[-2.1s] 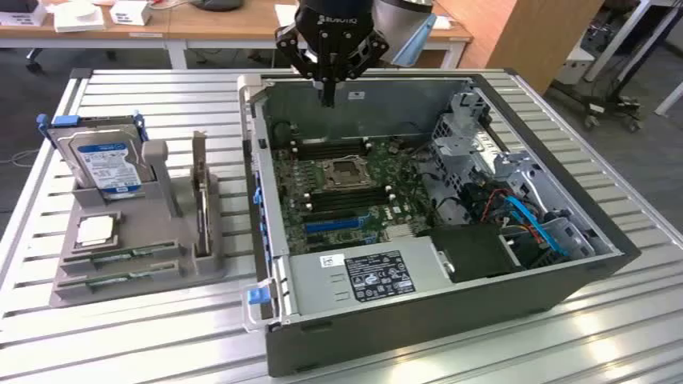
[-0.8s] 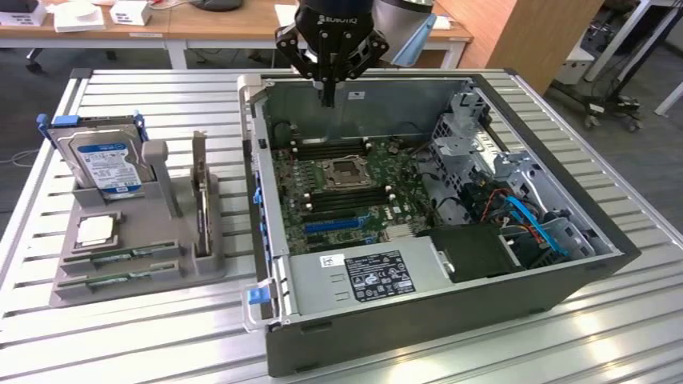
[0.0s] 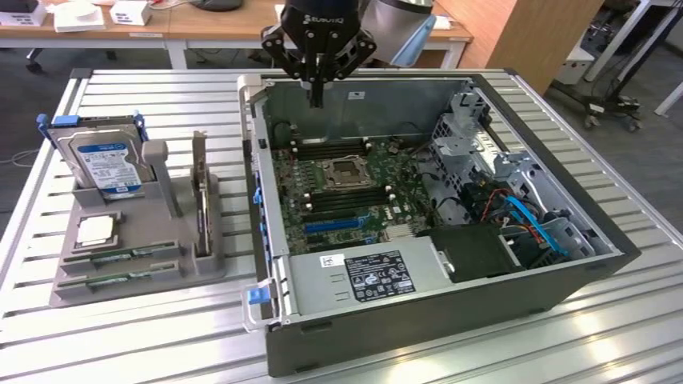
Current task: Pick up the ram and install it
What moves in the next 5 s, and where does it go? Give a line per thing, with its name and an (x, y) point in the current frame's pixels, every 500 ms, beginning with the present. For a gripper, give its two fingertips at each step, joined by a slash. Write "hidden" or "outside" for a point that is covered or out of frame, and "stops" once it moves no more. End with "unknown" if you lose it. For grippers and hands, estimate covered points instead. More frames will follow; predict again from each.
gripper: (315, 103)/(315, 103) (305, 104)/(305, 104) (295, 104)/(295, 104) (284, 105)/(284, 105) (273, 105)/(273, 105) (261, 105)/(261, 105) (250, 106)/(250, 106) (238, 106)/(238, 106) (226, 107)/(226, 107) (214, 108)/(214, 108) (202, 108)/(202, 108)

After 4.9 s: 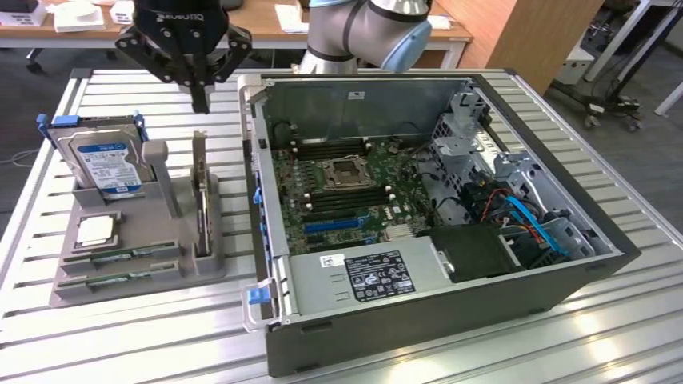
gripper: (204, 108)/(204, 108) (193, 109)/(193, 109) (181, 109)/(181, 109) (168, 110)/(168, 110) (155, 110)/(155, 110) (144, 111)/(144, 111) (133, 111)/(133, 111) (124, 112)/(124, 112) (113, 112)/(113, 112) (103, 113)/(103, 113) (95, 113)/(95, 113)

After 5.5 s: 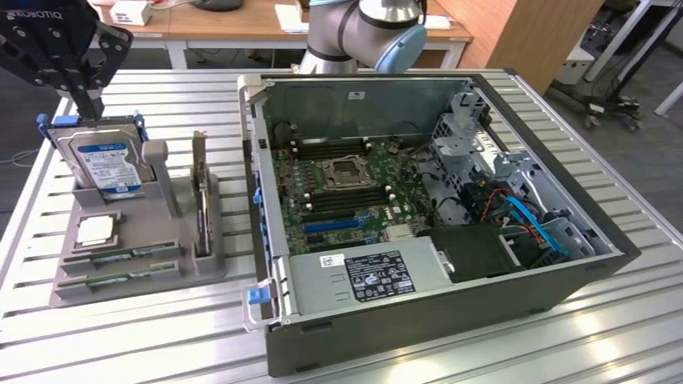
gripper: (95, 113)/(95, 113) (95, 115)/(95, 115) (94, 119)/(94, 119) (92, 124)/(92, 124) stops

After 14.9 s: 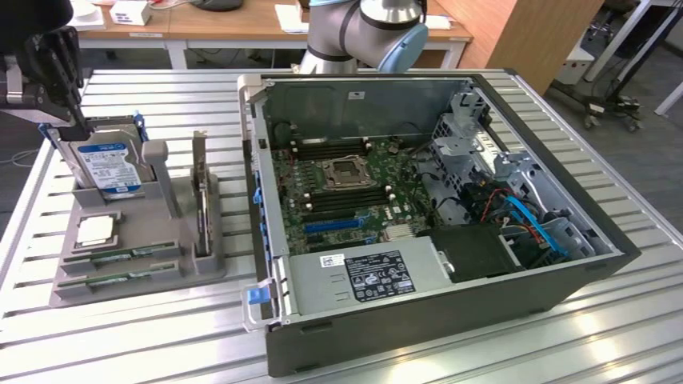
gripper: (78, 136)/(78, 136) (80, 133)/(77, 141) (80, 131)/(76, 143) (79, 135)/(75, 147) (78, 140)/(73, 152) (77, 142)/(72, 155) (78, 145)/(74, 158) (81, 151)/(77, 164) (84, 157)/(80, 170) (87, 161)/(83, 174) (89, 166)/(85, 179)

